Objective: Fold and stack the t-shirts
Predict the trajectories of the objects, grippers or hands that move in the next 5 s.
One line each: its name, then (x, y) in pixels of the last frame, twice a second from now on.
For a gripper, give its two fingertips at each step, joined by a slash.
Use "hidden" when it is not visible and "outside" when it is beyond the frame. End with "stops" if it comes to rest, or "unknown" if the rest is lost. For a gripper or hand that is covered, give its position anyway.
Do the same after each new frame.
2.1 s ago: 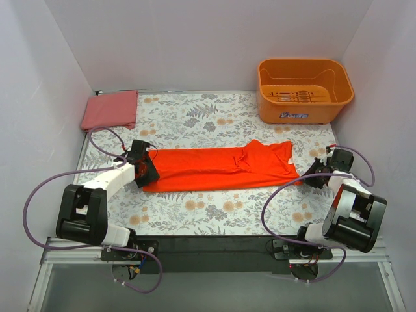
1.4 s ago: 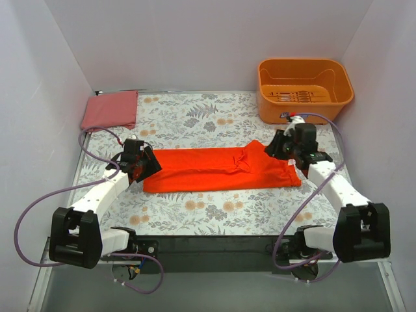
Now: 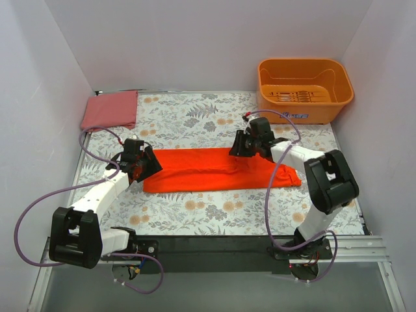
orange-red t-shirt: (222, 168) (222, 168) (222, 168) (222, 168) (222, 168) (222, 168) (213, 170) (195, 173) (196, 175) (198, 177) (203, 182)
robot's left gripper: (149, 175)/(161, 168) (151, 180)/(162, 174) (151, 182)/(161, 177) (149, 176)/(156, 171) (146, 175)/(154, 168) (161, 156)/(173, 150) (164, 173)/(173, 169) (168, 208)/(178, 202) (172, 196)/(182, 190) (172, 202)/(179, 198) (195, 223)/(202, 219)
robot's right gripper: (230, 153)/(235, 153) (272, 175)/(275, 177) (284, 175)/(286, 178) (248, 158)/(251, 159) (244, 168)/(247, 169) (258, 164)/(264, 165) (250, 165)/(256, 166) (222, 128)/(227, 127) (227, 140)/(233, 139) (224, 153)/(228, 153) (227, 149)/(230, 149)

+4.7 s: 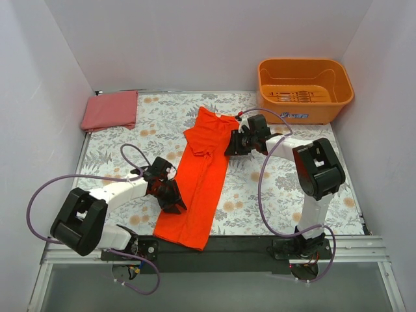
orange-red t-shirt: (198, 178) (207, 185) (211, 188) stops
robot's left gripper: (180, 213)/(186, 209) (207, 228)/(215, 225) (185, 181)/(195, 174) (173, 151)/(178, 147) (178, 145)/(183, 141) (181, 145)/(182, 144) (180, 145)/(181, 144) (178, 142)/(179, 141) (182, 135)/(183, 135) (182, 130)/(184, 129) (183, 136)/(184, 135)
robot's right gripper: (225, 153)/(228, 153) (227, 148)/(231, 147) (218, 157)/(222, 155) (201, 159)/(204, 155) (200, 161)/(203, 158) (196, 163)/(199, 159) (197, 166)/(199, 163) (197, 164)/(198, 163) (198, 161)/(199, 161) stops

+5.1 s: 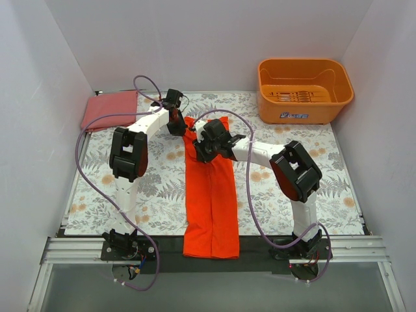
robot's left gripper: (182, 136)/(184, 135) (182, 136)/(184, 135) (182, 136)/(184, 135) (182, 136)/(184, 135) (181, 136)/(182, 135) (184, 130)/(186, 130) (190, 130)/(191, 130) (192, 128)/(193, 127) (190, 134)/(194, 132) (187, 133)/(195, 130) (186, 130)/(194, 127)
robot's right gripper: (197, 159)/(199, 158) (191, 161)/(193, 159) (193, 160)/(194, 159) (193, 159)/(193, 159) (196, 156)/(196, 156) (204, 156)/(204, 156) (207, 154)/(207, 154) (212, 151)/(212, 151) (213, 148)/(213, 148) (215, 145)/(215, 145) (219, 142)/(219, 142)

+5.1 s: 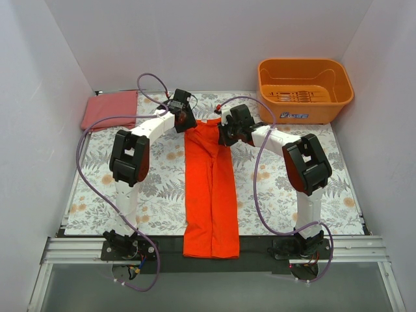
orange-red t-shirt: (211, 189) (211, 189) (211, 189) (211, 189) (211, 189) (211, 189) (211, 189) (211, 189) (211, 189) (209, 183) (207, 175)
robot's left gripper: (186, 130)/(194, 127) (186, 136)/(193, 133) (188, 136)/(192, 134) (187, 135)/(189, 134) (185, 130)/(191, 128) (194, 129)/(197, 128) (194, 134)/(197, 133) (186, 131)/(194, 128) (188, 136)/(198, 134) (190, 143)/(196, 141) (190, 125)/(198, 123)
robot's right gripper: (219, 142)/(219, 142) (218, 144)/(218, 144) (214, 147)/(214, 147) (214, 153)/(214, 153) (212, 141)/(214, 140) (203, 145)/(205, 145) (204, 157)/(205, 157) (207, 149)/(209, 149) (223, 150)/(227, 149) (222, 152)/(224, 151) (219, 135)/(222, 134)

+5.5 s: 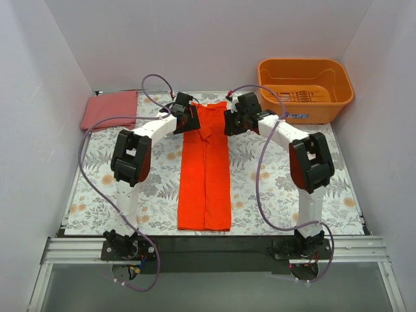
orange-red t-shirt: (205, 167) (205, 167) (205, 167) (205, 167) (205, 167) (205, 167) (205, 167) (205, 167) (205, 167) (204, 174) (203, 158)
robot's left gripper: (183, 131)/(197, 128) (174, 176)/(191, 172) (168, 216)/(184, 209) (170, 220)/(186, 215) (171, 223)/(187, 218) (172, 226)/(188, 222) (175, 228)/(185, 226) (174, 227)/(183, 224) (178, 228)/(180, 227) (183, 229)/(185, 229) (181, 173)/(183, 173)
robot's right gripper: (224, 133)/(230, 131) (232, 199)/(240, 197) (229, 226)/(238, 224) (223, 223)/(231, 221) (227, 227)/(234, 225) (228, 229)/(230, 229) (229, 229)/(229, 229) (229, 229)/(229, 229) (229, 230)/(229, 230) (230, 225)/(230, 225) (226, 166)/(226, 166)

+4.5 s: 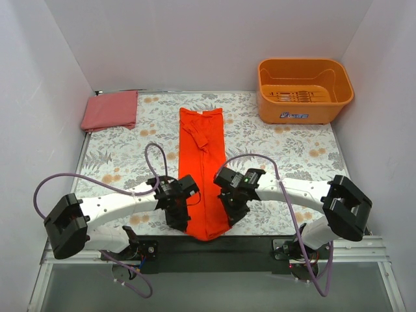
orange-red t-shirt: (203, 174) (203, 158) (202, 152) (202, 150) (203, 149) (203, 149) (203, 149) (203, 149) (202, 152) stops
robot's left gripper: (183, 229)/(186, 229) (181, 173)/(183, 173) (180, 152)/(181, 151) (180, 153)/(182, 152) (180, 150)/(182, 150) (175, 152)/(185, 148) (186, 171)/(189, 169) (184, 183)/(186, 182) (182, 186)/(185, 185) (182, 189)/(185, 187) (181, 193)/(184, 191)
robot's right gripper: (230, 224)/(230, 224) (226, 166)/(226, 166) (229, 152)/(229, 152) (228, 149)/(228, 149) (227, 145)/(227, 145) (227, 148)/(232, 146) (213, 152)/(214, 152) (211, 143)/(213, 143) (201, 153)/(202, 153) (185, 155)/(186, 155) (188, 142)/(190, 142)

